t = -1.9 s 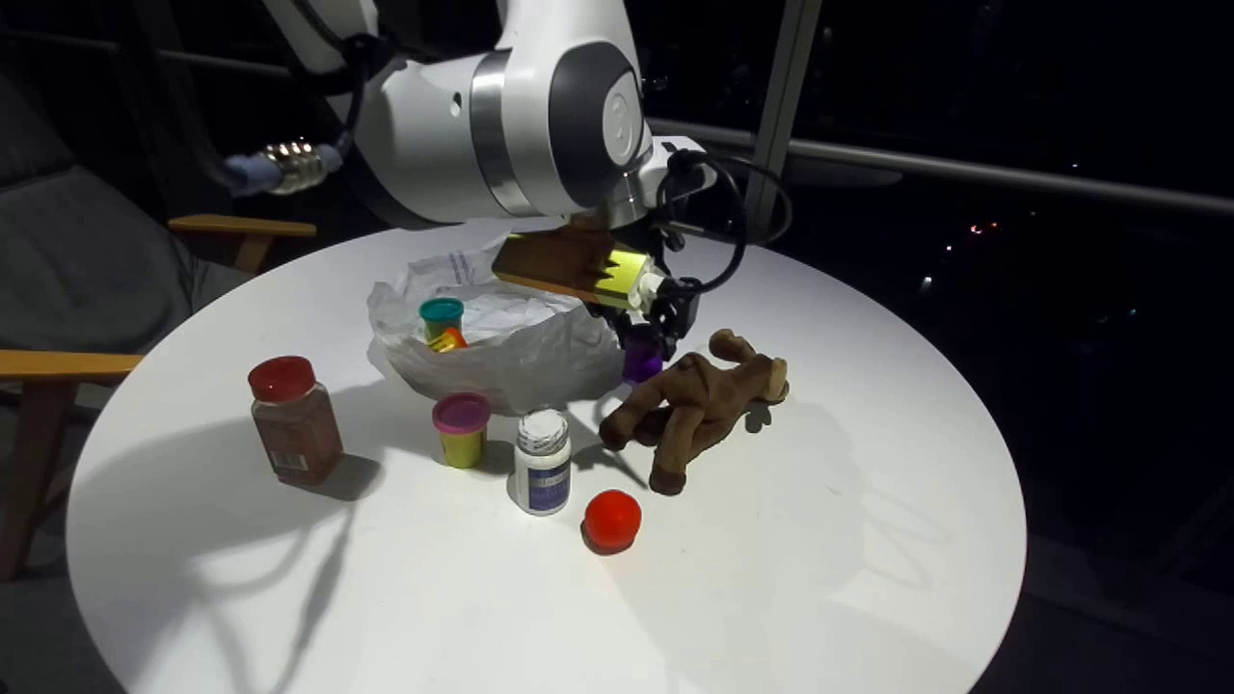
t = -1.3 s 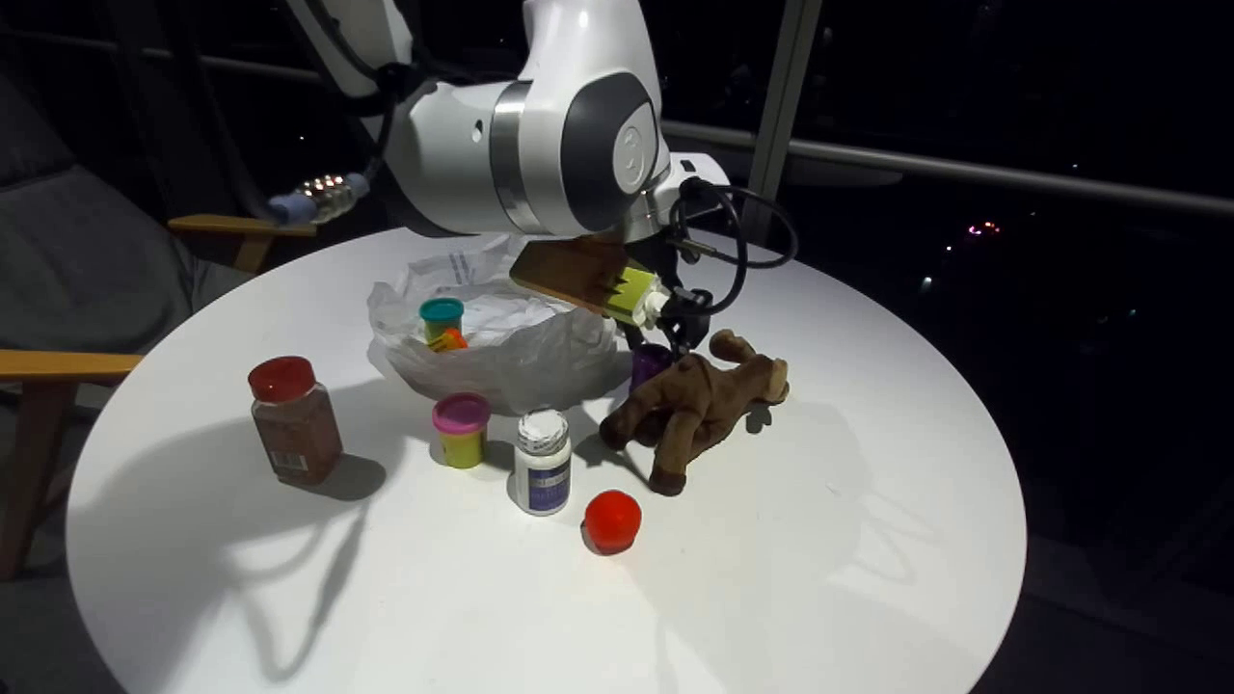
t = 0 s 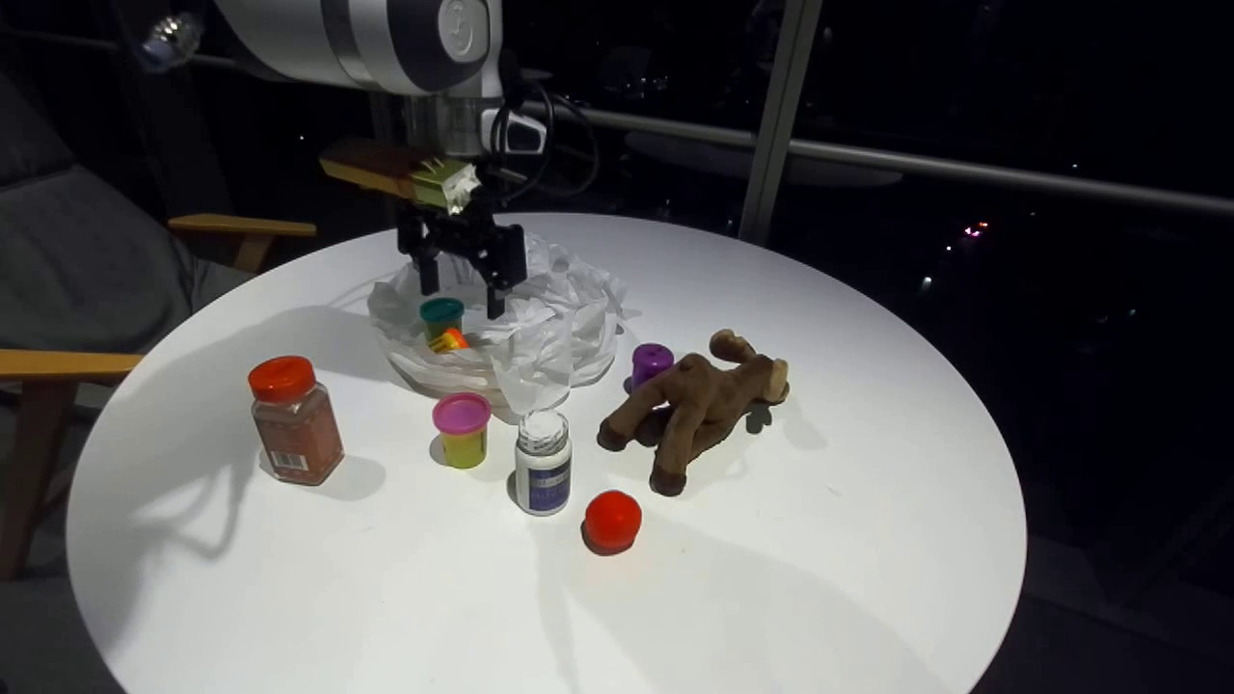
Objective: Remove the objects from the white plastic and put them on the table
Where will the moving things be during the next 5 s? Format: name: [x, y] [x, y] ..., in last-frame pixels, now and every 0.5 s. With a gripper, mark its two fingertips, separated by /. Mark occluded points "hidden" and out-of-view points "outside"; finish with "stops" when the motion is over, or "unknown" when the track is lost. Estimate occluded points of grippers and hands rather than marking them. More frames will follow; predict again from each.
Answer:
yellow tub with teal lid: [443, 326] [443, 326] [442, 326] [444, 320] [447, 312] [429, 252] [351, 268] [304, 345] [298, 372] stops
gripper: [495, 316]/[434, 295] [462, 326]/[398, 307] [459, 326]/[392, 310] [472, 319]/[405, 310] [468, 324]/[434, 321] [461, 255]/[429, 254] [379, 255]/[343, 254] [319, 378]/[281, 376] [334, 373]/[284, 371] [374, 272]/[295, 266] [481, 288]/[413, 278]

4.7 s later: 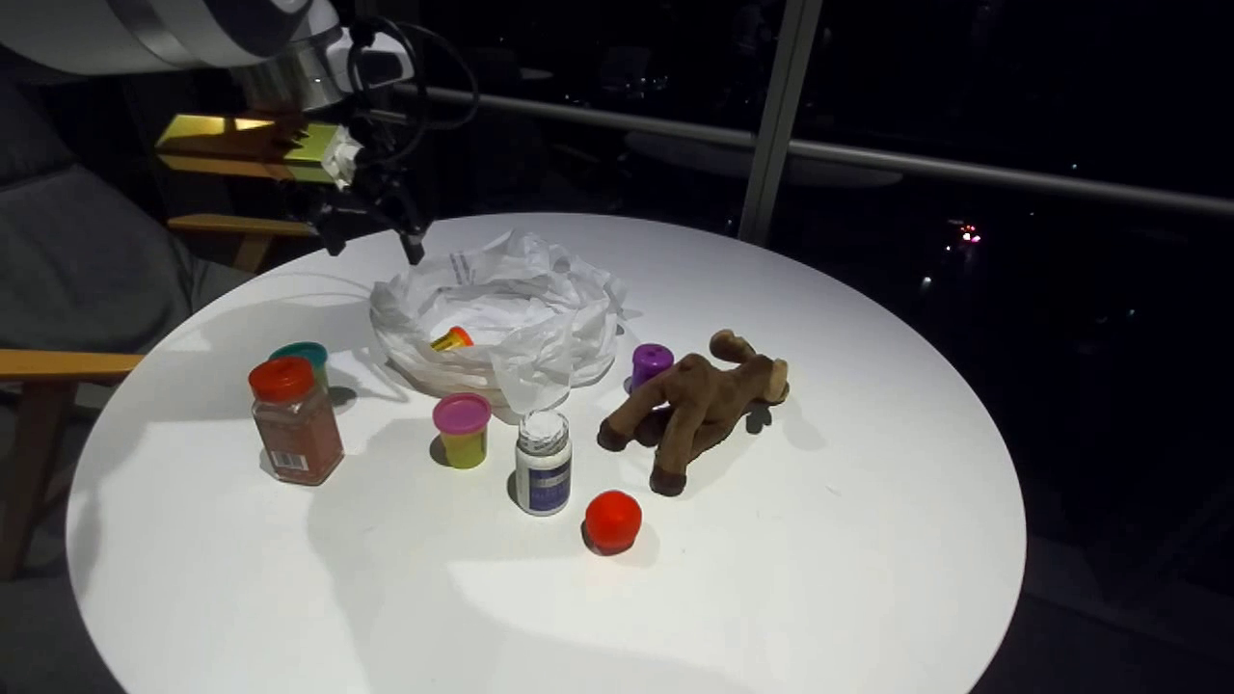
yellow tub with red-orange lid: [447, 347] [447, 347] [447, 347] [446, 345] [443, 342] [440, 342] [440, 341] [440, 316] [426, 263] [360, 269] [271, 309]
gripper: [414, 258]/[340, 251] [494, 307]/[428, 295] [495, 341]/[433, 327] [483, 350]/[435, 337] [467, 340]/[407, 325] [458, 342]/[400, 329] [440, 368]/[416, 362] [448, 344]/[425, 340] [442, 279]/[418, 277] [369, 274]/[343, 272] [280, 346]/[249, 344]

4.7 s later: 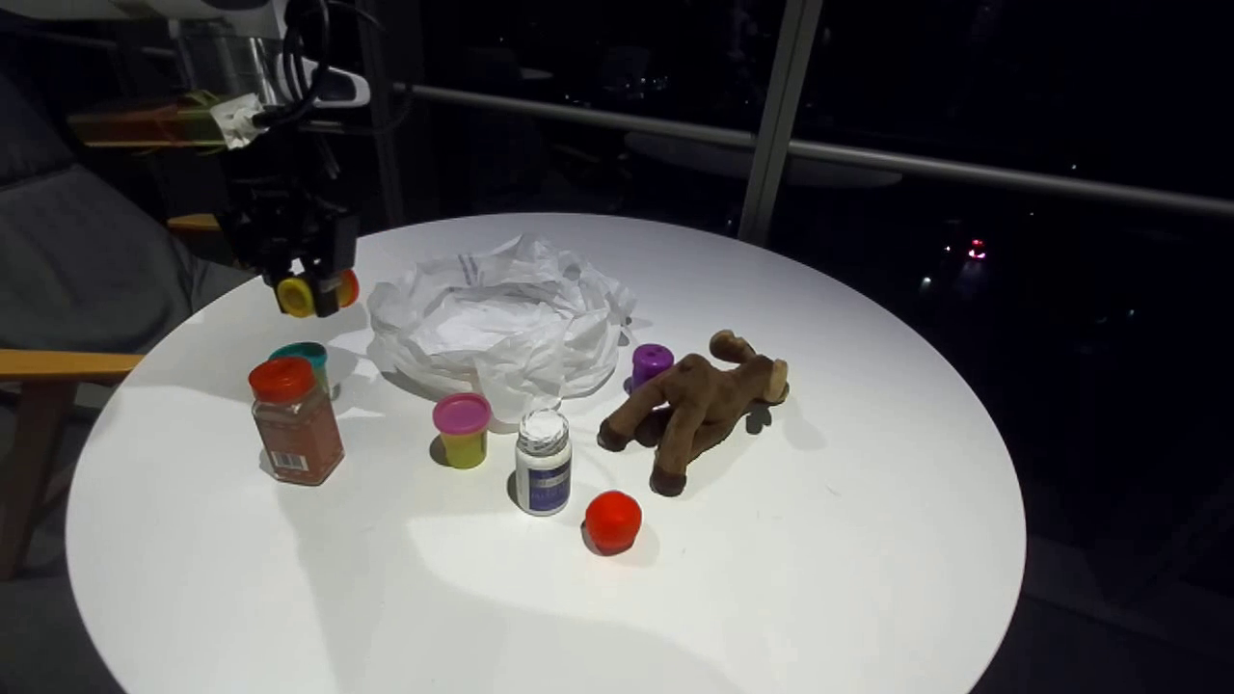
yellow tub with red-orange lid: [316, 291] [231, 324] [143, 375] [155, 424] [204, 433] [245, 424] stops
gripper: [329, 311]/[301, 309] [243, 357]/[209, 355] [149, 388]/[106, 386] [166, 458]/[119, 457] [220, 459]/[178, 459] [282, 402]/[199, 401] [322, 324]/[228, 321] [442, 263]/[363, 258] [517, 310]/[442, 309] [532, 343]/[453, 344] [537, 348]/[460, 351]

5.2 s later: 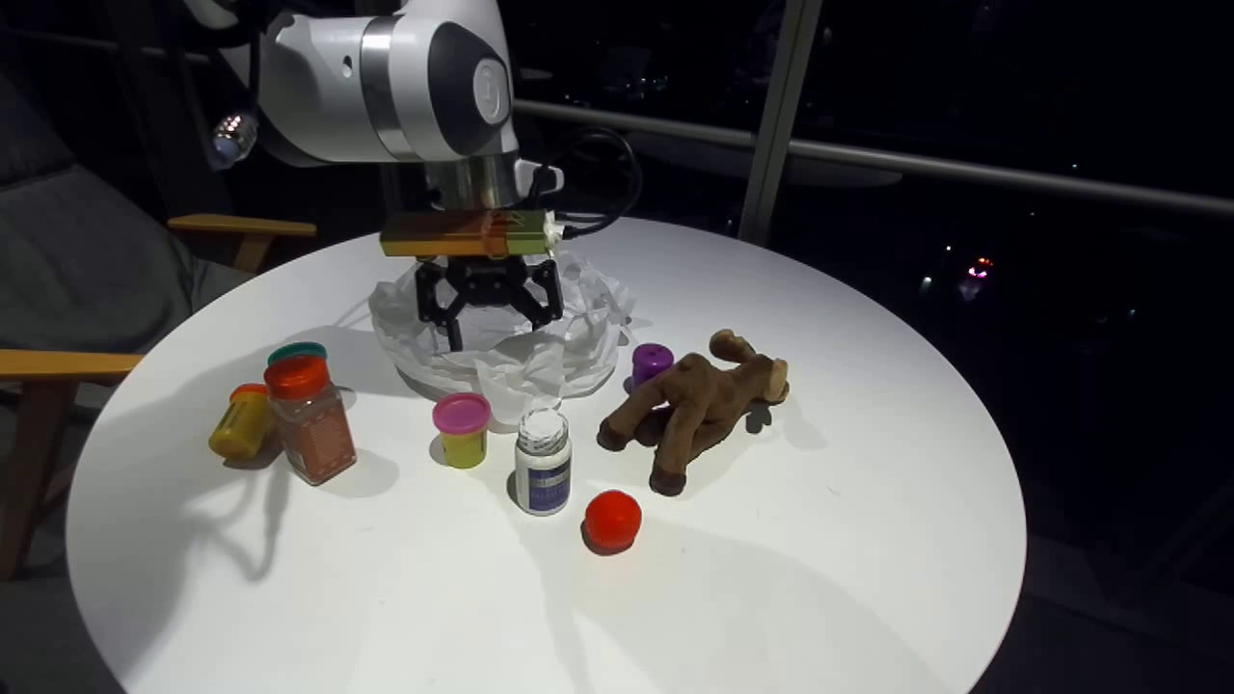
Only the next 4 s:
yellow tub with light orange lid: hidden [494, 355] [485, 296] [455, 334] [412, 458] [392, 556] [386, 639] [438, 580] [467, 578]
gripper: [537, 352]/[462, 354] [517, 367]/[486, 368] [510, 294]/[480, 295] [494, 238]/[457, 238] [475, 402]/[431, 392] [460, 507]/[414, 494] [426, 626]/[382, 610] [474, 566]/[433, 553] [520, 508]/[431, 479]

